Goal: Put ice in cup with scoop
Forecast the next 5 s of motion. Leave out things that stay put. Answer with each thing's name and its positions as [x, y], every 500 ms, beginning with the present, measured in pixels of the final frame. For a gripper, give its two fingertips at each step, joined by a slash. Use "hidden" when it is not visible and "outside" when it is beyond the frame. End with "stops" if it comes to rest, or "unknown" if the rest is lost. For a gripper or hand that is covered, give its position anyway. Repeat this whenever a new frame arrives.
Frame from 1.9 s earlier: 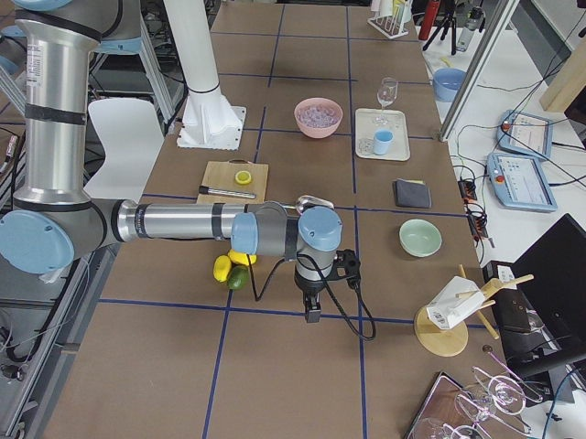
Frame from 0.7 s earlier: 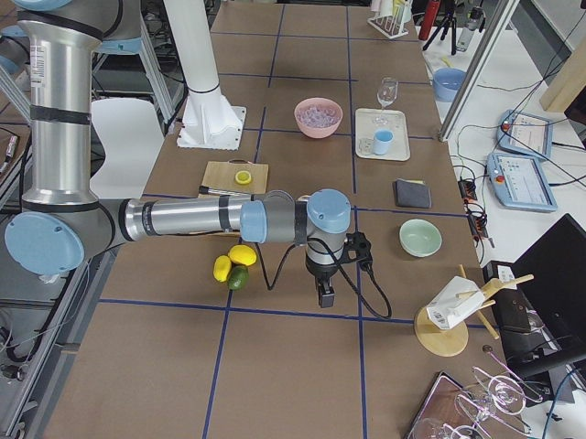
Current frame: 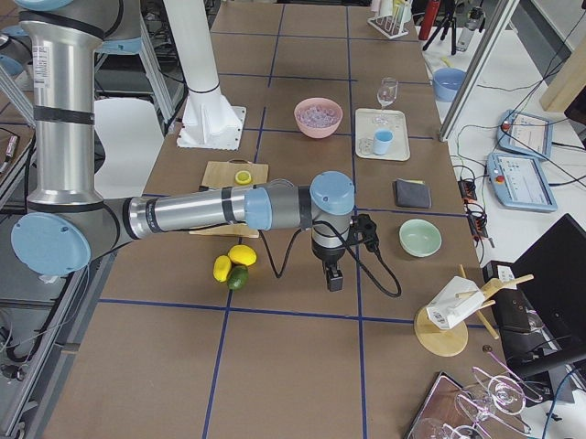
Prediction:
robot's left gripper: outside [364, 10]/[351, 16] [350, 49]/[332, 52] [337, 81]/[319, 83] [333, 101]/[315, 102] [332, 108]/[313, 109] [325, 110]/[307, 110] stops
robot's right gripper: [323, 257]/[332, 287] [328, 237]/[336, 265] [326, 224]/[336, 250] [322, 206]/[329, 231] [323, 192]/[329, 216] [318, 185]/[322, 208] [311, 184]/[314, 207] [297, 183]/[298, 204] [286, 192]/[286, 210] [280, 199]/[279, 215] [275, 202]/[275, 214]

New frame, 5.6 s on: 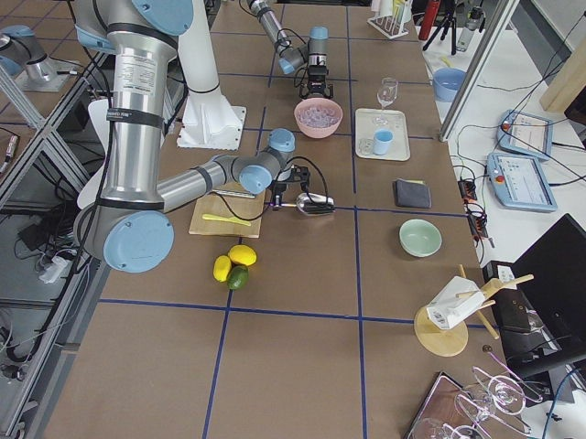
metal ice scoop: [309, 204] [314, 177] [318, 150] [317, 128] [312, 115] [308, 112] [307, 111] [309, 113] [310, 114] stops
robot's right gripper: [275, 205]/[276, 209] [282, 198]/[284, 202] [292, 167]/[295, 171] [286, 131]/[289, 134] [280, 118]/[284, 120] [284, 111]/[288, 113] [286, 104]/[290, 105] [287, 104]/[291, 106] [291, 108]/[296, 110] [296, 114]/[300, 115] [298, 121]/[302, 123]

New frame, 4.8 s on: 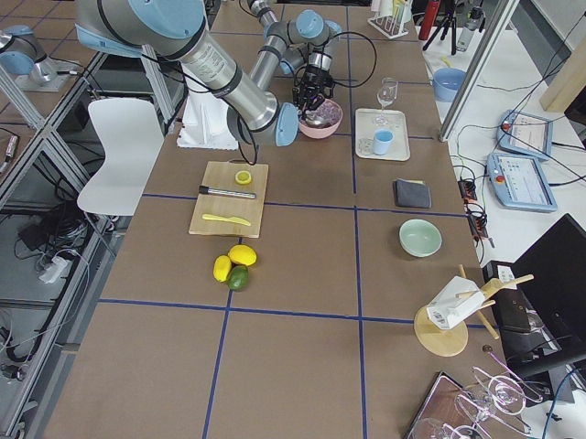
metal ice scoop: [313, 118] [314, 117] [316, 116] [315, 115] [314, 114] [314, 112] [315, 111] [326, 110] [336, 110] [349, 116] [362, 121]
robot's right gripper: [297, 119]/[302, 120] [299, 125]/[303, 126] [298, 131]/[302, 132] [294, 137]/[298, 138] [294, 140]/[299, 141] [294, 140]/[299, 141] [296, 133]/[300, 135] [303, 131]/[307, 132] [313, 130]/[317, 132] [328, 130]/[332, 132] [347, 132]/[351, 134]

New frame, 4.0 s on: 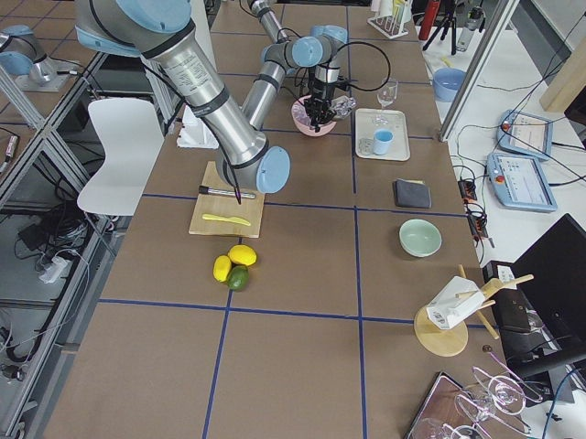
metal ice scoop: [336, 110] [349, 116] [361, 121] [374, 127] [372, 127] [370, 127] [369, 127] [370, 127] [375, 123] [375, 125] [362, 146]
robot's right gripper: [312, 130]/[316, 132] [328, 130]/[332, 132] [346, 131]/[351, 134] [351, 134]/[356, 135] [350, 132]/[355, 133] [349, 131]/[354, 133] [350, 130]/[355, 132] [350, 130]/[356, 131] [351, 128]/[357, 130] [358, 123]/[363, 126] [344, 143]/[348, 147]

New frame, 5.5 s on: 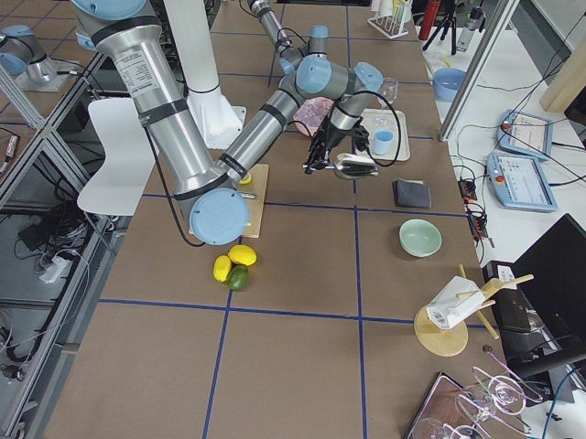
metal ice scoop: [349, 166] [330, 187] [313, 206] [311, 206] [309, 207] [309, 207] [309, 207] hidden hidden hidden hidden
robot's left gripper: [325, 110]/[306, 109] [325, 110]/[306, 110] [325, 110]/[306, 110] [326, 110]/[307, 110] [326, 110]/[307, 110] [326, 110]/[307, 110] [327, 109]/[308, 109] [329, 108]/[310, 108] [337, 100]/[318, 101] [358, 74]/[341, 78] [381, 41]/[364, 49]
robot's right gripper: [306, 169]/[306, 173] [286, 189]/[285, 194] [274, 203]/[273, 208] [270, 209]/[269, 213] [272, 206]/[272, 211] [286, 192]/[285, 210] [322, 187]/[325, 206] [344, 218]/[354, 241] [324, 259]/[336, 287] [319, 263]/[331, 292] [319, 264]/[330, 293]

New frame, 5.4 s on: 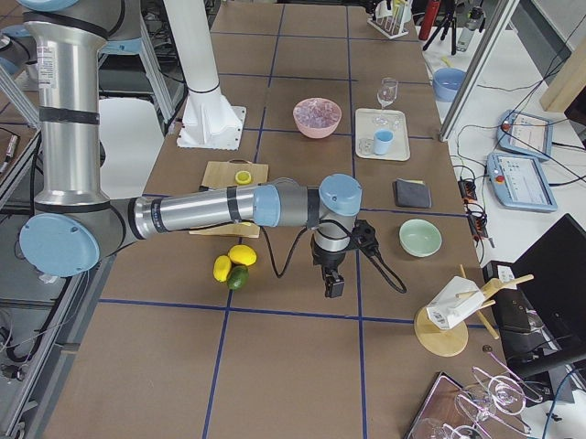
robot's left gripper: [387, 13]/[373, 23] outside outside outside outside outside outside outside stops
robot's right gripper: [317, 265]/[329, 294] [316, 266]/[326, 296] [312, 269]/[322, 299] [311, 270]/[321, 300] [313, 271]/[321, 302] [313, 270]/[320, 302] [310, 274]/[316, 306] [305, 276]/[310, 308] stops

